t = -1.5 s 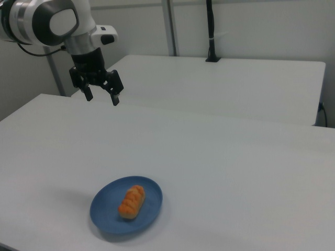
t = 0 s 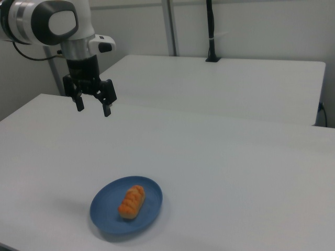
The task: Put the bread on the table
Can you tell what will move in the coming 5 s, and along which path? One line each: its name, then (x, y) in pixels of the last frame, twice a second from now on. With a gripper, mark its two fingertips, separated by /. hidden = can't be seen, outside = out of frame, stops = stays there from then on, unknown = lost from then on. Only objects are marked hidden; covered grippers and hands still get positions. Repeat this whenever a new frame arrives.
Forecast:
orange bread loaf: (132, 202) (132, 202) (132, 202) (132, 202) (132, 202) (132, 202) (131, 202) (131, 201) (136, 192) (141, 182) (146, 172)
gripper: (107, 115)/(82, 110) (97, 144)/(72, 138) (103, 178)/(76, 174) (134, 186)/(107, 183) (142, 193)/(116, 191) (143, 203)/(118, 200) (140, 208)/(123, 206) (137, 207)/(127, 206) (137, 202)/(127, 201) (138, 201)/(128, 200) (151, 179)/(140, 178)

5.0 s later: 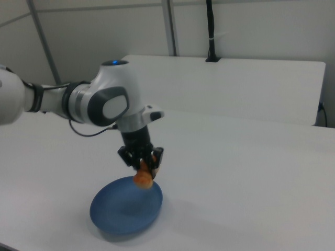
orange bread loaf: (147, 172) (194, 159) (238, 155) (266, 163) (269, 164) stops
gripper: (153, 177)/(142, 176) (200, 154)/(187, 154) (248, 158)/(236, 159) (275, 166)/(263, 166) (277, 165)/(264, 165) (283, 163)/(257, 163) (280, 139)/(253, 141) (235, 128)/(207, 125) (172, 111)/(148, 102) (121, 98)/(99, 91) (109, 102)/(86, 95)

